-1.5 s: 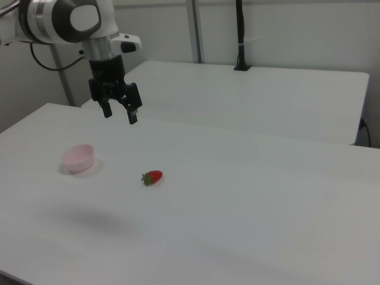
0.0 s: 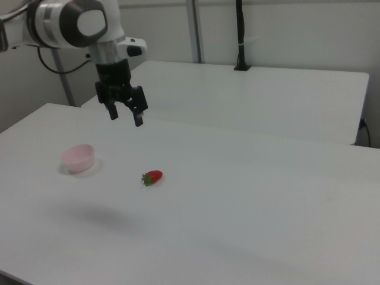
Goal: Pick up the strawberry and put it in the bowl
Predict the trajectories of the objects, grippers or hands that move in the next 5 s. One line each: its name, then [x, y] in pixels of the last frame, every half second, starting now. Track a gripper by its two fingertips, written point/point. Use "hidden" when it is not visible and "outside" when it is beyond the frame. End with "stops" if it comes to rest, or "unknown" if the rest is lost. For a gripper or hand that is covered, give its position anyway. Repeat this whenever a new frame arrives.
red strawberry: [152, 178] [152, 178] [152, 178] [152, 178] [153, 178] [146, 168] [122, 155] [78, 149] [76, 155] [75, 158] [74, 159]
gripper: [139, 125]/[116, 119] [157, 139]/[135, 132] [164, 157]/[143, 150] [161, 172]/[145, 165] [161, 180]/[148, 173] [157, 175]/[149, 172] [123, 147]/[115, 144] [84, 147]/[75, 145] [82, 152]/[74, 149] [87, 140]/[69, 135] [108, 126]/[89, 123]

